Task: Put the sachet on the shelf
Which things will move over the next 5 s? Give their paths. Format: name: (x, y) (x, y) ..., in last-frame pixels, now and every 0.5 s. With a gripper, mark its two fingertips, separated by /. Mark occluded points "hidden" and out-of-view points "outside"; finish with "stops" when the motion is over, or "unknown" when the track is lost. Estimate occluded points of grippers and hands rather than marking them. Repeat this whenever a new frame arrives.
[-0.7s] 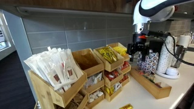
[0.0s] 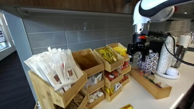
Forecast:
yellow sachet: (126, 107) (126, 107) (126, 107) (126, 107) (126, 107) (126, 107) (126, 107) (126, 107) (125, 106) (122, 104) (120, 101)
gripper: (143, 62)/(132, 62) (145, 63)/(134, 64) (151, 76)/(140, 76) (147, 84)/(134, 82) (147, 83)/(134, 81) (150, 93)/(135, 90) (146, 103)/(132, 97) (141, 107)/(128, 100) outside/(128, 105) (129, 106)/(128, 106) (125, 100)/(125, 100)

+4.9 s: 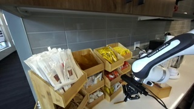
yellow sachet: (120, 102) (118, 96) (115, 89) (114, 88) (112, 89) (112, 89) stops
gripper: (125, 101)/(125, 101) (123, 93)/(123, 93) (120, 88)/(120, 87) (119, 86)/(119, 86) (117, 88)/(117, 88) (116, 87)/(116, 87) (117, 89)/(116, 88) (121, 93)/(116, 86) (125, 93)/(117, 83) (137, 90)/(125, 84) (145, 84)/(133, 80)

